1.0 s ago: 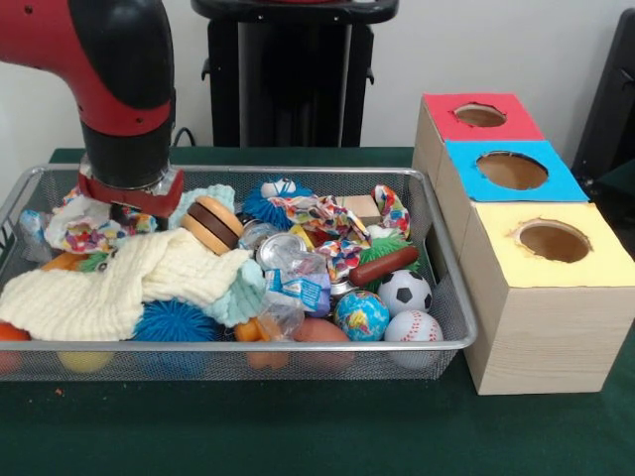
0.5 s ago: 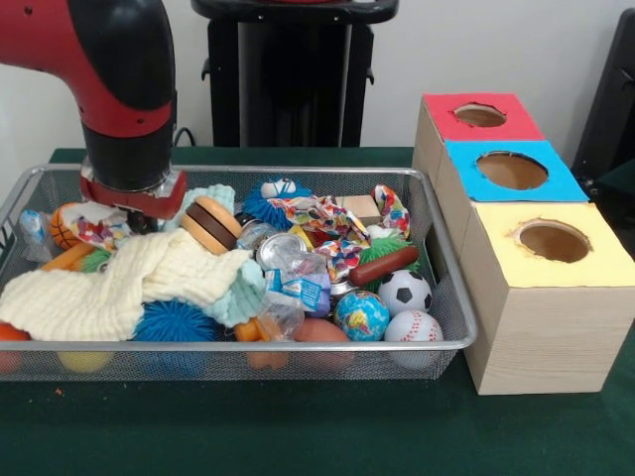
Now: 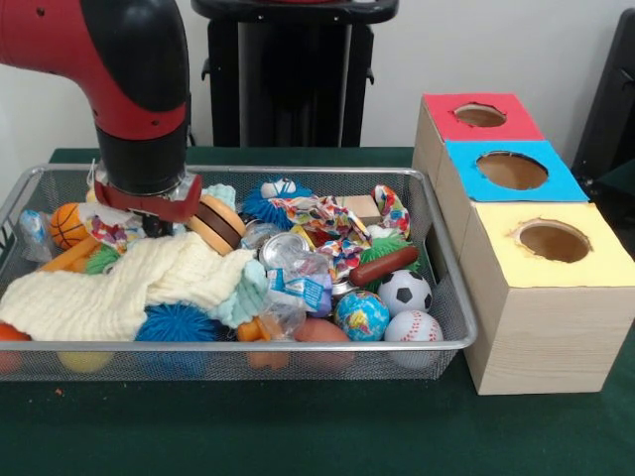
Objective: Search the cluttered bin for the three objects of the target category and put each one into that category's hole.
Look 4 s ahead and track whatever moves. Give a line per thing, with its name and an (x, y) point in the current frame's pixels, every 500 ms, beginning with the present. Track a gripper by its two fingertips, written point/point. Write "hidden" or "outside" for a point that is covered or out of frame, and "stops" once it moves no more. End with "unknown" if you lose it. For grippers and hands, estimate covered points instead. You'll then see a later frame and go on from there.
crumpled white and multicolored paper: (117, 227) (142, 240) (194, 254) (231, 258) (250, 250) (277, 234) (295, 220) (254, 197) (238, 188)
cream cloth: (121, 286) (127, 295) (148, 299) (165, 302) (169, 302) (176, 300) (180, 300) (175, 300) (174, 299)
light blue cloth: (223, 259) (230, 266) (237, 272) (241, 270) (246, 263) (249, 251) (250, 243) (240, 243) (236, 243)
crushed plastic bottle with blue label: (295, 293) (300, 292) (305, 293) (318, 301) (336, 315) (344, 319) stops
silver-topped soda can: (285, 253) (290, 252) (299, 251) (306, 250) (311, 250) (313, 248) (309, 246) (294, 236) (288, 232)
twisted multicolored paper: (322, 226) (324, 226) (329, 227) (336, 229) (340, 230) (344, 233) (343, 233) (322, 220) (314, 215)
gripper: (153, 252)/(153, 252) (182, 266)/(182, 266) (231, 278)/(231, 278) (270, 281)/(270, 281) (288, 267)/(288, 267) (311, 252)/(311, 252) (355, 244)/(337, 239) (340, 234)/(308, 225) (252, 219)/(220, 208)

